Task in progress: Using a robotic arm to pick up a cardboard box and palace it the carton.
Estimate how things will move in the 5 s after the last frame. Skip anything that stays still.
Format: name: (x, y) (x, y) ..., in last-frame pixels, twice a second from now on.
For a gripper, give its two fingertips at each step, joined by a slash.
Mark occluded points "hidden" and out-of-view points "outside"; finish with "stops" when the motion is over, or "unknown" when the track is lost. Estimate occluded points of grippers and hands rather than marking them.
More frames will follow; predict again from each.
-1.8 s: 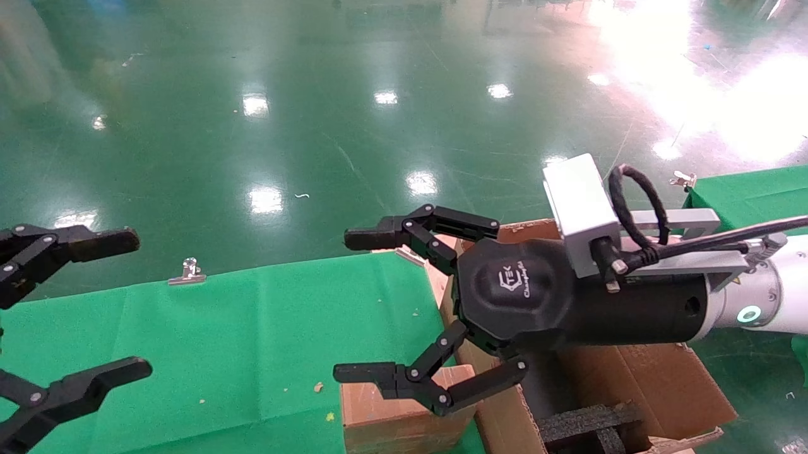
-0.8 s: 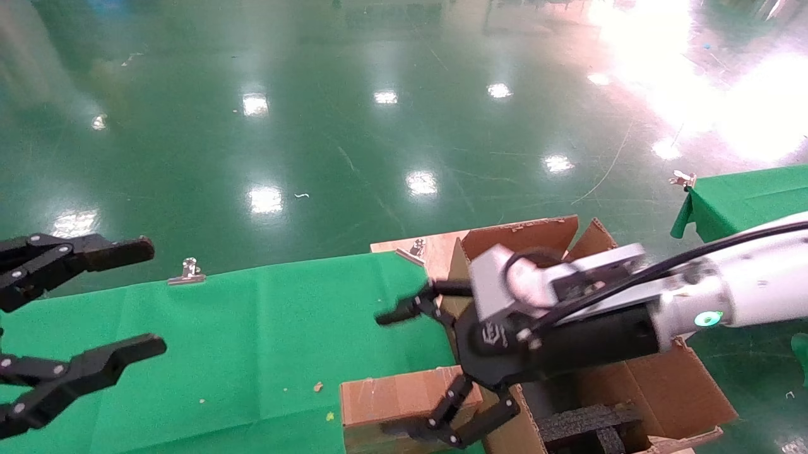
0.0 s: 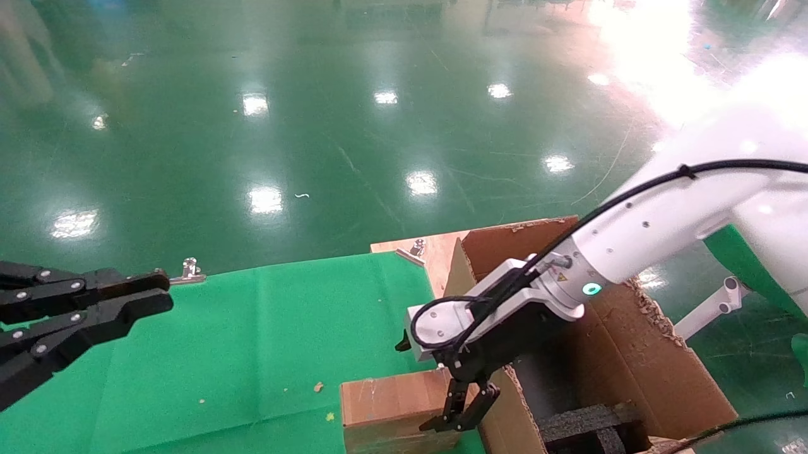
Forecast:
small brown cardboard box: (408, 414) (408, 414) (408, 414) (408, 412) (408, 411) (395, 337) (407, 238) (496, 263) (586, 287) (657, 315) (656, 338)
left gripper: (168, 282)/(172, 300) (167, 278)/(171, 304) (165, 271)/(172, 310) (153, 256)/(162, 337) (140, 241)/(153, 363) stops
right gripper: (396, 348)/(420, 428) (396, 353)/(422, 429) (394, 361)/(422, 433) (400, 373)/(419, 422) (405, 385)/(415, 412) (407, 308)/(419, 338) (417, 206)/(427, 235) (512, 225)/(512, 255) (607, 245)/(597, 275) (683, 271)/(665, 299) (681, 297)/(662, 319)

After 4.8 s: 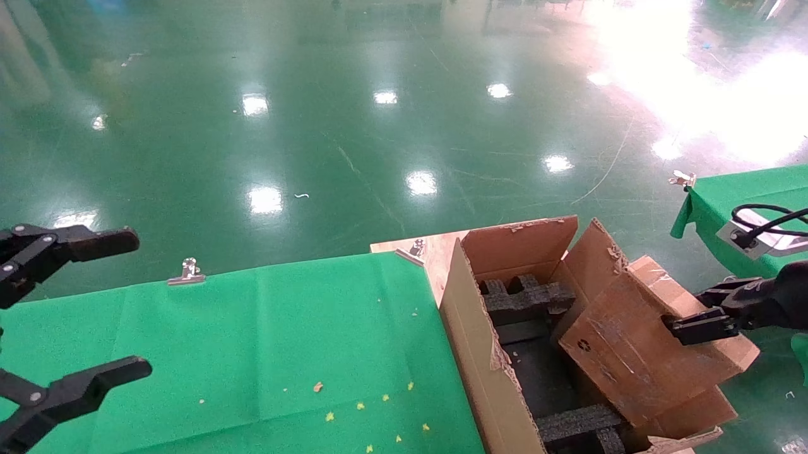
small brown cardboard box: (656, 340) (655, 335) (641, 324) (638, 320) (630, 322) (615, 333) (606, 343) (603, 349) (601, 353) (588, 361) (576, 367)
right gripper: (682, 299)/(663, 320) (680, 295)/(662, 317) (668, 289)/(649, 301) (658, 288)/(638, 299) (644, 294)/(624, 304) (621, 311)/(601, 320) (607, 327)/(587, 334) (605, 337)/(584, 345) (608, 341)/(587, 349) (607, 322)/(579, 335) (576, 294)/(541, 318)

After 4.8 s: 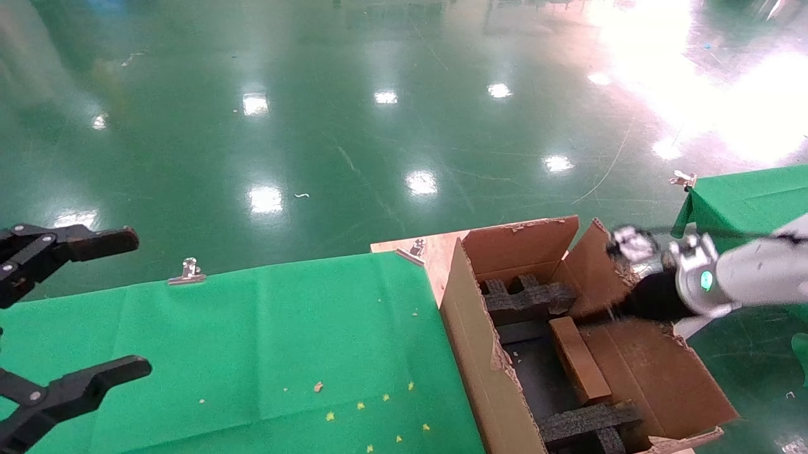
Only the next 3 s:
right gripper: (603, 303)/(569, 322) (535, 282)/(499, 312) (475, 266)/(438, 308) (442, 266)/(410, 322) (393, 255)/(367, 329) (356, 248)/(336, 348) (346, 240)/(335, 368)

